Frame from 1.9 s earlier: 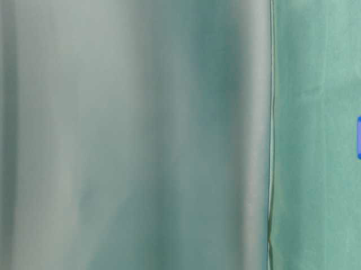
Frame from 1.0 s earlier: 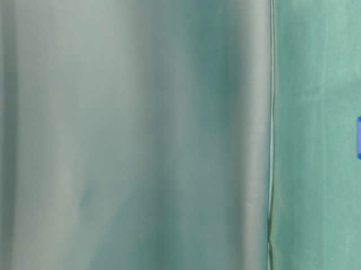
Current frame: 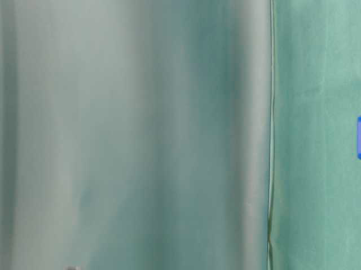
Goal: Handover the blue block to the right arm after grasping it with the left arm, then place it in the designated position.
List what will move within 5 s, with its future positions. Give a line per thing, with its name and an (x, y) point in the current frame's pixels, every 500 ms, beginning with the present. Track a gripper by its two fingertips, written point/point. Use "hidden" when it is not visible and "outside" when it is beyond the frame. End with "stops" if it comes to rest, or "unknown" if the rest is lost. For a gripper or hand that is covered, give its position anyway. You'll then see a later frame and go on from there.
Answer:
robot's left gripper: outside (73, 186)/(48, 195) (71, 151)/(46, 149) (117, 141)/(104, 137) (136, 143)/(128, 139) (137, 144)/(129, 140) (138, 144)/(130, 140) (138, 144)/(130, 140) (178, 142)/(180, 136) (283, 140)/(316, 134) (355, 135)/outside

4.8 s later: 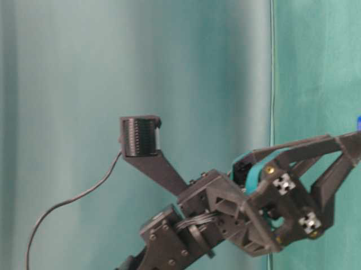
blue block: (359, 138) (359, 137) (358, 136) (357, 136) (309, 149) (143, 151) (95, 159) (95, 159) (95, 159) (86, 157) (73, 154)
robot's left gripper: (324, 136)/outside outside outside outside (307, 145)/(325, 144) (152, 146)/(150, 146) (114, 152)/(107, 153) stops

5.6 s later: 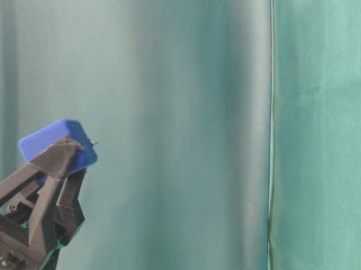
blue block: (57, 151) (43, 153) stops
robot's left gripper: (75, 145)/(62, 145) (61, 146)/(46, 146) stops

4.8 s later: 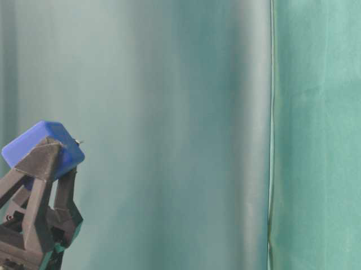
blue block: (43, 153) (43, 154) (43, 154) (43, 155) (43, 155) (42, 151) (43, 134) (44, 117) (47, 100) (55, 85) (56, 81)
robot's left gripper: (61, 146)/(46, 146) (62, 146)/(48, 146) (62, 146)/(47, 146) (64, 147)/(50, 148) (64, 148)/(50, 149) (68, 150)/(54, 150) (67, 149)/(50, 150) (72, 151)/(42, 151) (69, 189)/(37, 201) stops
robot's right gripper: outside outside (64, 63)/outside (59, 138)/outside (56, 144)/outside (55, 144)/(1, 156) (57, 144)/(3, 156) (57, 136)/(3, 148) (58, 71)/(6, 85) (48, 70)/(29, 88) (30, 72)/(53, 85)

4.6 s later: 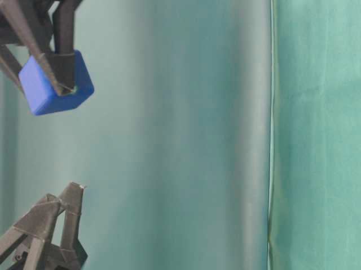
blue block: (56, 82) (56, 81) (57, 80) (58, 80) (58, 79) (66, 77) (95, 65) (109, 57) (126, 62) (166, 74) (272, 108)
robot's right gripper: (43, 70)/(36, 87) (30, 72)/(53, 85) (31, 72)/(54, 85) (31, 72)/(54, 85) (30, 72)/(53, 85) (36, 72)/(57, 84) (91, 62)/(106, 68) (95, 59)/(109, 65) (95, 59)/(109, 65) (164, 86)/(167, 89) (268, 133)/(258, 132)

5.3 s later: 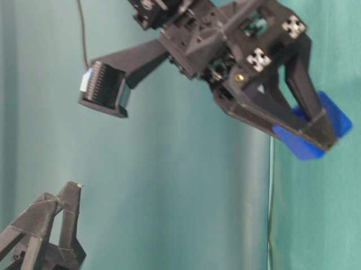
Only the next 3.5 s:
blue block: (312, 125) (351, 151) (354, 156) (356, 147) (358, 138) (359, 130) stops
robot's right gripper: (305, 155)/(293, 152) outside/(347, 175) outside/(354, 179) outside/(352, 179) outside/(344, 176) (201, 138)/(202, 132) (80, 93)/(101, 95) (45, 67)/(72, 73)

